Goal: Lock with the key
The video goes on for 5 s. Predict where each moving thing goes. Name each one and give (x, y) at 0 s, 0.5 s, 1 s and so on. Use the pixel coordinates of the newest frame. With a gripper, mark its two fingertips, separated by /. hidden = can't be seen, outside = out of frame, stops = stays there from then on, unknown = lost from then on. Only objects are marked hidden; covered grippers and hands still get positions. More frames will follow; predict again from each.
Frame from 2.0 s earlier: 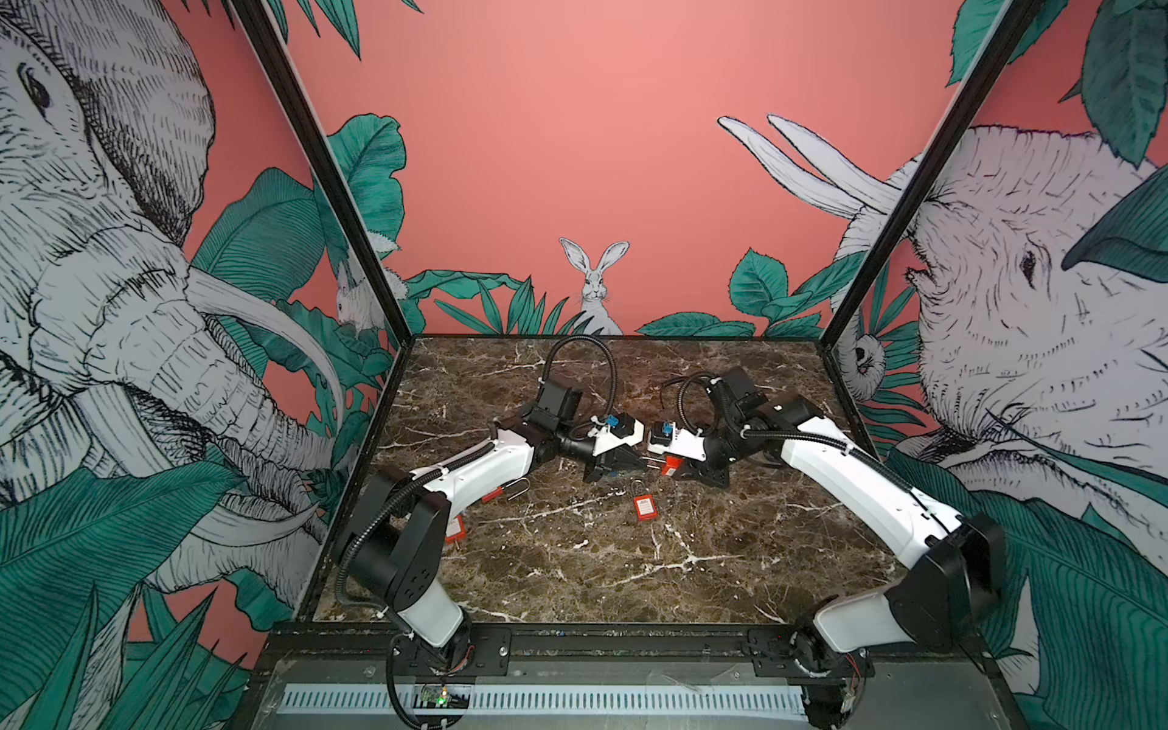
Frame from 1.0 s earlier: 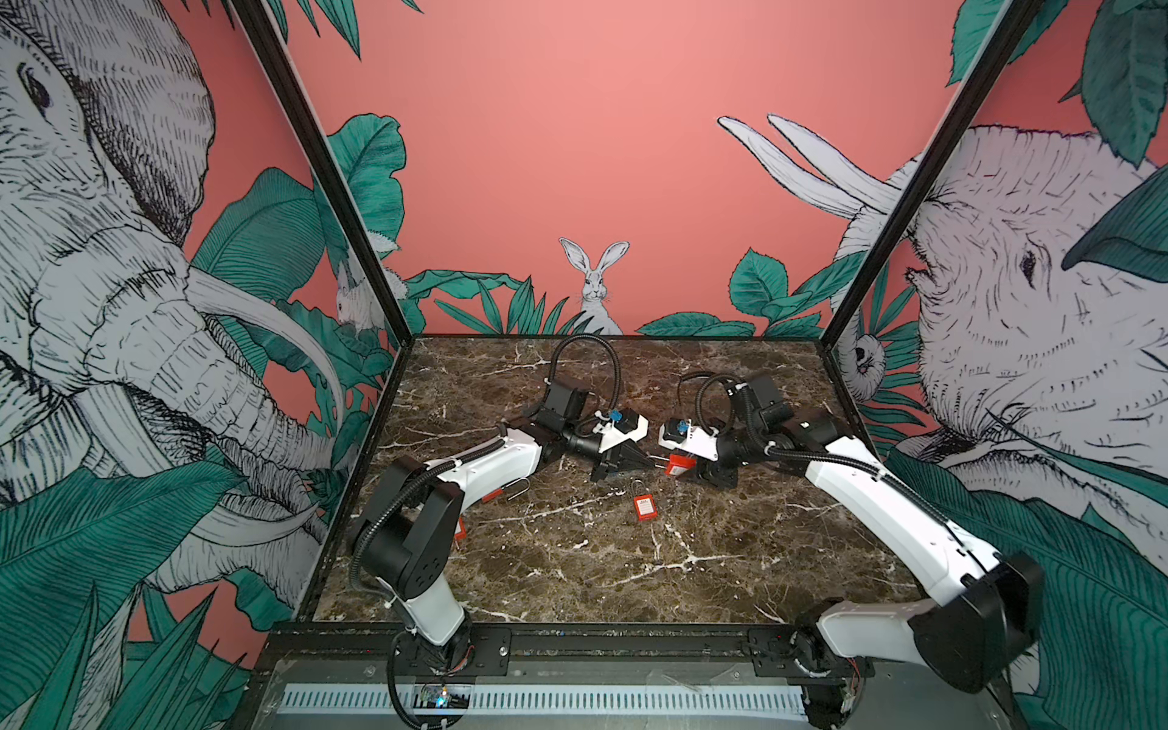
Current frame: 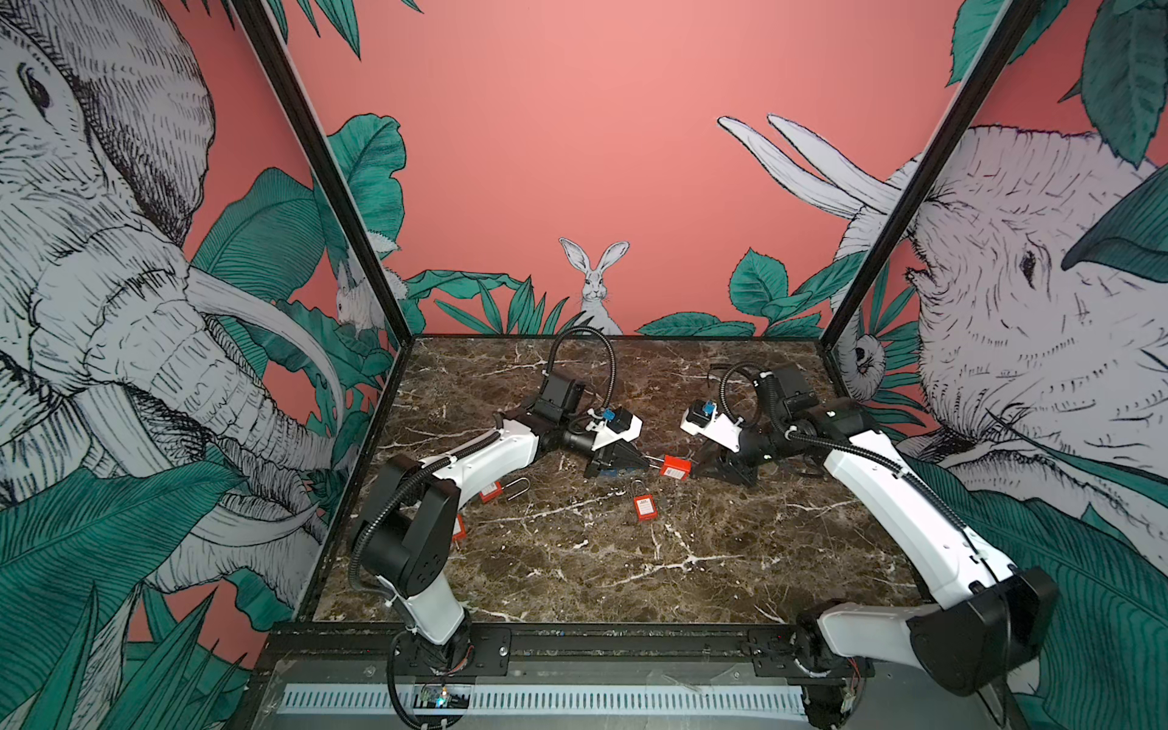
red padlock: (673, 467) (673, 467) (675, 464) (675, 462) (674, 462) (673, 462) (667, 464) (655, 468) (623, 499) (600, 524) (600, 523)
left gripper: (650, 458)/(648, 465) (650, 458)/(648, 465) (650, 454)/(648, 462) (650, 453)/(648, 460) (649, 453)/(647, 460) (647, 453)/(646, 460) (643, 456)/(641, 464) (632, 458)/(630, 465) (607, 484)/(602, 490) (589, 506)/(584, 509) (592, 504)/(586, 508)

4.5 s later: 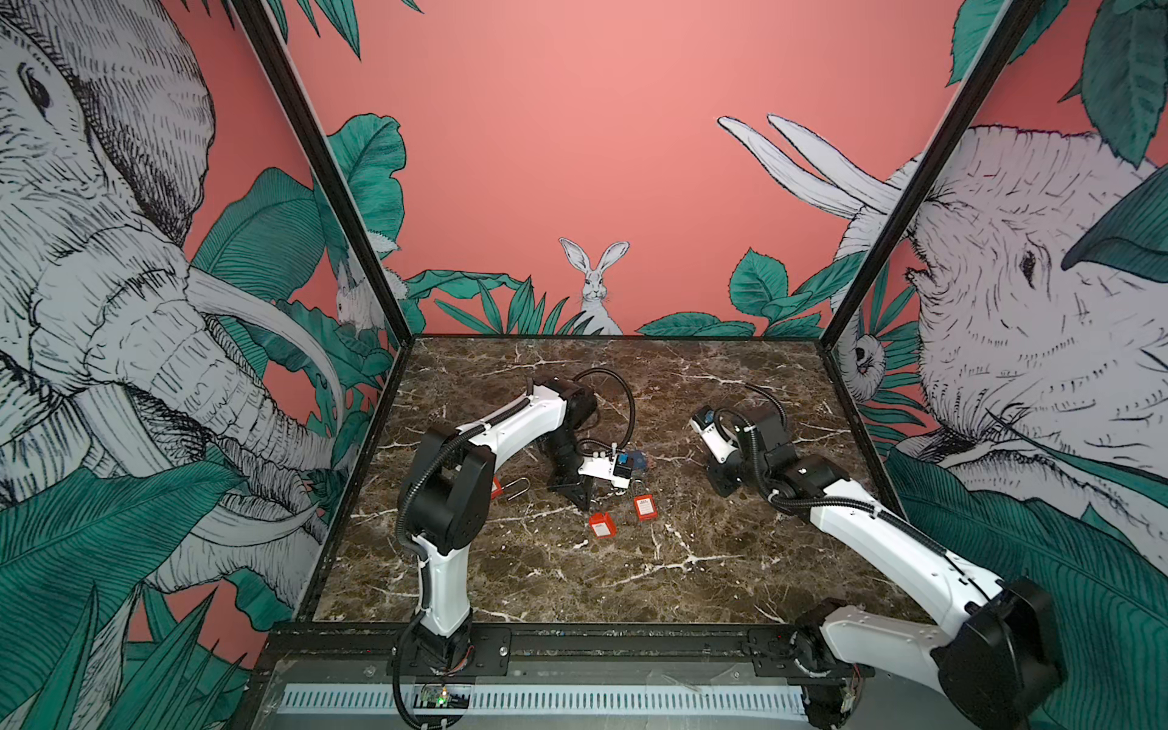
left gripper: (589, 506)/(584, 509) (592, 504)/(586, 507) (595, 502)/(587, 506) (597, 500)/(590, 503) (601, 498)/(593, 500) (605, 489)/(593, 494) (587, 438)/(559, 450) (557, 409)/(543, 432) (544, 402)/(536, 428) (532, 412)/(529, 438) (525, 436)/(524, 460)
right gripper: (708, 473)/(717, 489) (706, 474)/(716, 492) (705, 476)/(716, 494) (702, 478)/(713, 497) (698, 480)/(710, 500) (689, 479)/(702, 499) (647, 492)/(660, 515) (615, 505)/(630, 527) (610, 504)/(625, 526) (617, 497)/(632, 517) (621, 479)/(637, 497)

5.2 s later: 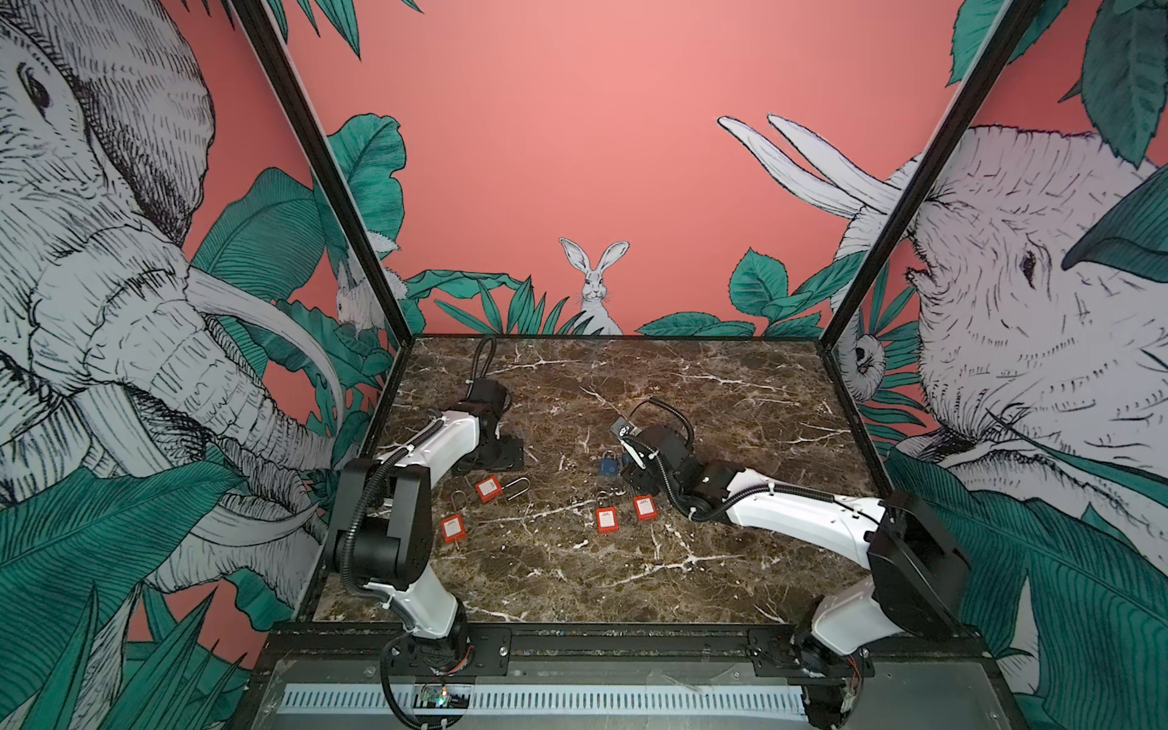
red padlock: (491, 489) hidden hidden hidden (522, 491) (520, 488) (522, 487) (530, 488) (569, 466) (628, 435) (643, 443)
left gripper: (522, 443)/(522, 467) (528, 471)/(502, 497) (555, 484)/(525, 505) (549, 463)/(531, 481) (514, 422)/(510, 444) (501, 414)/(498, 438) (497, 416)/(495, 439) (496, 411)/(496, 436) (514, 407)/(506, 433) (560, 423)/(540, 444) (596, 448)/(577, 458)
right gripper: (622, 473)/(639, 491) (623, 472)/(640, 491) (618, 470)/(635, 489) (584, 476)/(599, 493) (535, 487)/(545, 503) (521, 491)/(533, 507) (519, 491)/(533, 506) (531, 492)/(543, 507) (574, 469)/(580, 483) (634, 436)/(632, 449) (650, 442)/(647, 455)

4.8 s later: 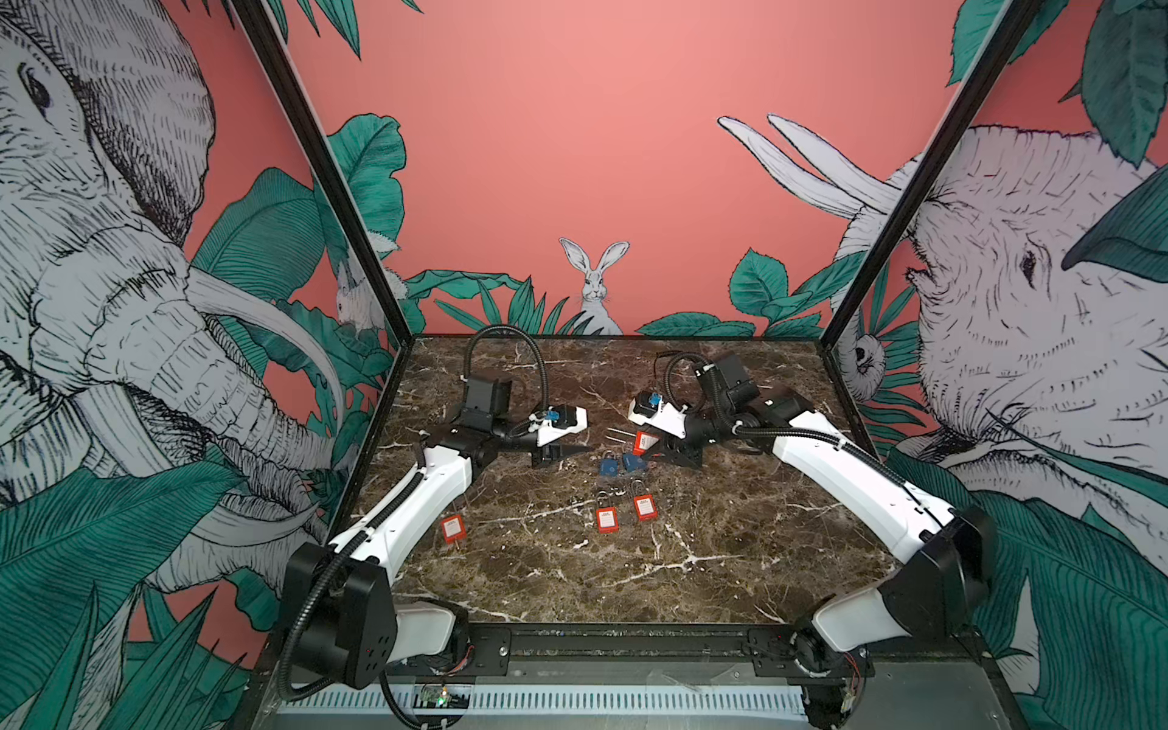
red padlock: (642, 442) (644, 445) (644, 445) (650, 447) (658, 447) (663, 450) stops
left gripper: (589, 447)/(569, 458) (606, 449)/(588, 458) (610, 438)/(600, 445) (615, 438)/(611, 445) (624, 441)/(620, 449) (630, 446)/(627, 453) (637, 451)/(634, 458) (643, 449)/(640, 456) stops
right gripper: (650, 442)/(646, 454) (652, 443)/(648, 456) (652, 445)/(648, 458) (661, 451)/(659, 465) (671, 451)/(669, 464) (673, 451)/(670, 464) (672, 454)/(669, 467) (673, 453)/(669, 466) (686, 452)/(677, 470) (710, 449)/(707, 465) (698, 446)/(694, 459)

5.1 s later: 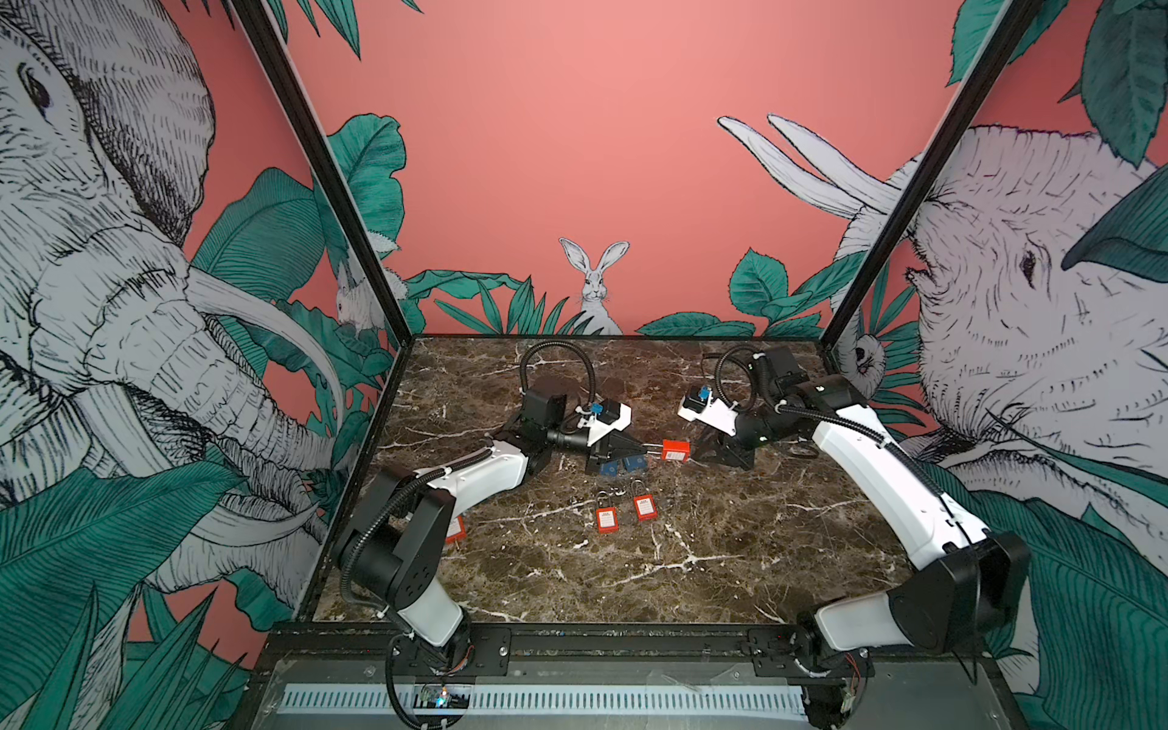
red padlock: (672, 449) (673, 454) (664, 452) (640, 447) (604, 463) (572, 484) (569, 486) (573, 481) stops
left gripper: (648, 445)/(646, 453) (648, 449)/(646, 456) (638, 447)/(637, 454) (615, 439)/(613, 447) (586, 448)/(581, 454) (563, 466)/(555, 469) (564, 467)/(556, 470) (569, 460)/(556, 466) (558, 439)/(543, 449) (516, 394)/(502, 420) (498, 394)/(495, 420)
right gripper: (695, 445)/(692, 458) (694, 450)/(692, 461) (698, 453)/(696, 464) (708, 453)/(710, 465) (699, 456)/(707, 471) (674, 463)/(684, 478) (667, 466)/(679, 483) (657, 468)/(672, 487) (632, 471)/(648, 490) (590, 466)/(603, 486) (582, 467)/(595, 487)

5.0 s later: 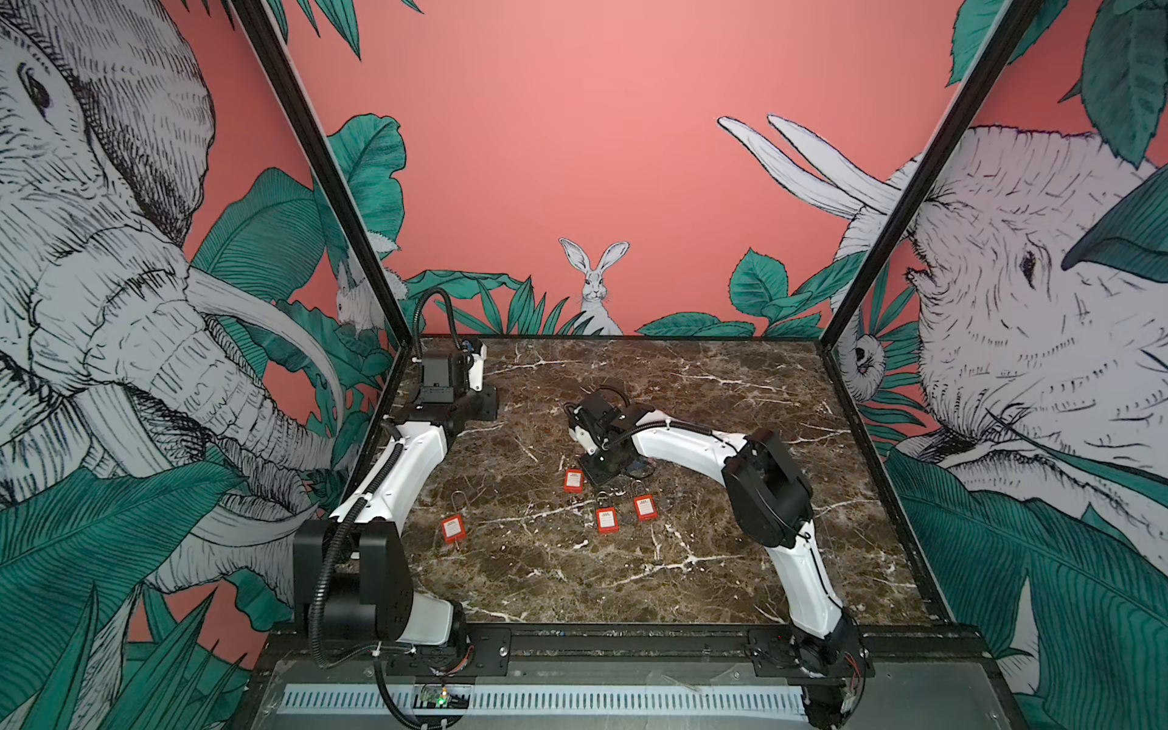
red padlock: (453, 527) (453, 527) (453, 527) (453, 527) (454, 529) hidden (483, 502) (482, 502) (492, 501) (516, 498) (516, 496)
left gripper: (498, 394)/(495, 420) (474, 412)/(478, 436) (465, 442)/(467, 464) (465, 474)/(451, 502) (493, 491)/(443, 538) (519, 478)/(476, 528) (509, 473)/(475, 507) (495, 472)/(457, 513) (514, 472)/(470, 512) (533, 465)/(501, 502) (513, 425)/(518, 451)
right gripper: (582, 467)/(595, 487) (573, 467)/(586, 489) (582, 460)/(597, 480) (591, 454)/(606, 474) (597, 449)/(611, 469) (613, 440)/(628, 460) (583, 447)/(602, 465) (552, 472)/(576, 483) (546, 467)/(571, 478) (555, 474)/(580, 486) (562, 480)/(584, 489)

